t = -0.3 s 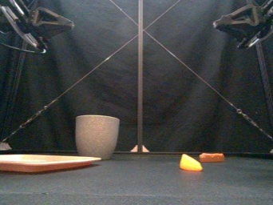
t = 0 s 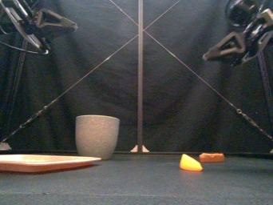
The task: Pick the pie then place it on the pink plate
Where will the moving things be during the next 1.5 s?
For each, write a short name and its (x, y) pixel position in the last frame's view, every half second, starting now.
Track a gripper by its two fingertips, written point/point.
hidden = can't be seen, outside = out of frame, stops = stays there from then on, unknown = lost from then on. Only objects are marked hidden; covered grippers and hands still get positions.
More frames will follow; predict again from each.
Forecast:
left gripper: (76, 26)/(76, 30) (83, 30)/(82, 33) (84, 33)/(83, 36) (84, 36)/(83, 39)
right gripper: (204, 56)/(205, 59) (197, 81)/(197, 89) (202, 109)/(213, 113) (207, 136)/(228, 136)

